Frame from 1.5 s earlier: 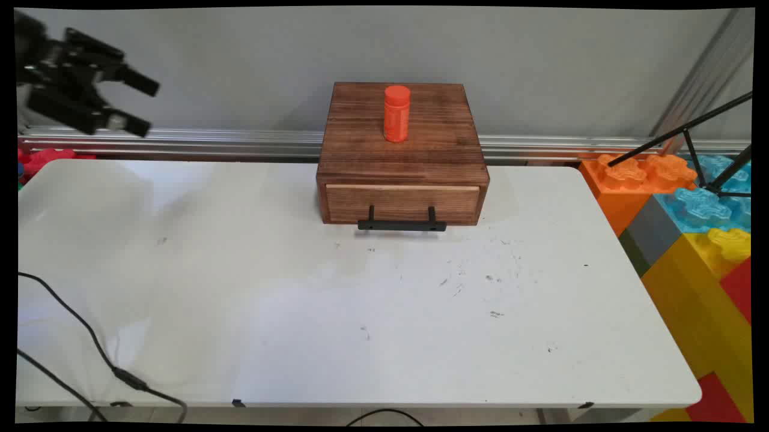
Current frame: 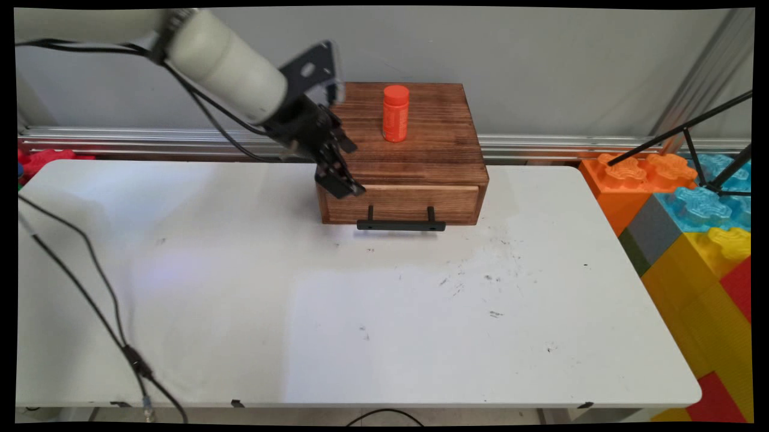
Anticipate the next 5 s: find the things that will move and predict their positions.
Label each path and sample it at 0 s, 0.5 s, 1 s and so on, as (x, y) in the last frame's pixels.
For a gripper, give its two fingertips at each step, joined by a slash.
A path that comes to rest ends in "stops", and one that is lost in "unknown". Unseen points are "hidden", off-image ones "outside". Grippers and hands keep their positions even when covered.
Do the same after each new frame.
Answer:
wooden drawer with black handle: (401, 202) (401, 202) (401, 202) (401, 202) (401, 203) (401, 205) (402, 208) (403, 213) (404, 220) (405, 228) (407, 236)
black robot gripper: (362, 191)/(354, 148) (376, 221)/(374, 178) (387, 242)/(388, 200) (393, 254)/(393, 212) (397, 262)/(396, 219) (400, 270)/(398, 226) (399, 277)/(397, 231) (398, 286)/(396, 240) (395, 305)/(393, 257) (391, 324)/(391, 274) (390, 343)/(390, 291)

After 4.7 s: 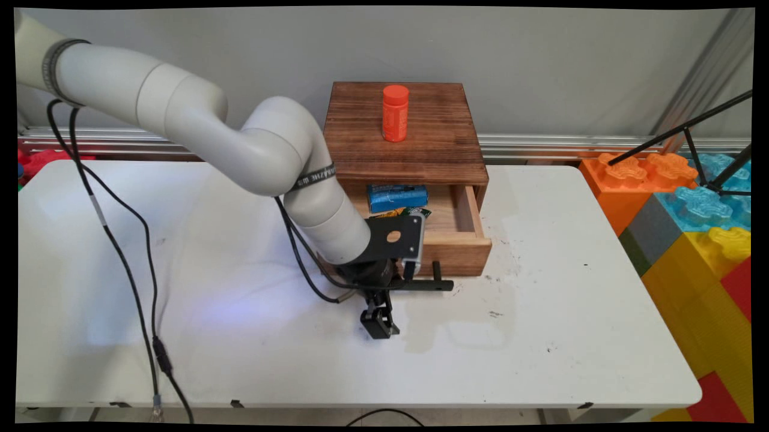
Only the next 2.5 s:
wooden drawer with black handle: (406, 232) (407, 239) (408, 245) (410, 252) (411, 259) (412, 264)
small blue box: (398, 196) (398, 206) (398, 214) (398, 223) (399, 232) (399, 240)
green and yellow snack packet: (400, 218) (400, 230) (400, 239) (401, 250) (401, 262) (401, 271)
black robot gripper: (389, 332)/(389, 282) (391, 353)/(391, 298) (396, 368)/(394, 312) (396, 388)/(394, 328) (395, 407)/(393, 344) (394, 422)/(393, 356)

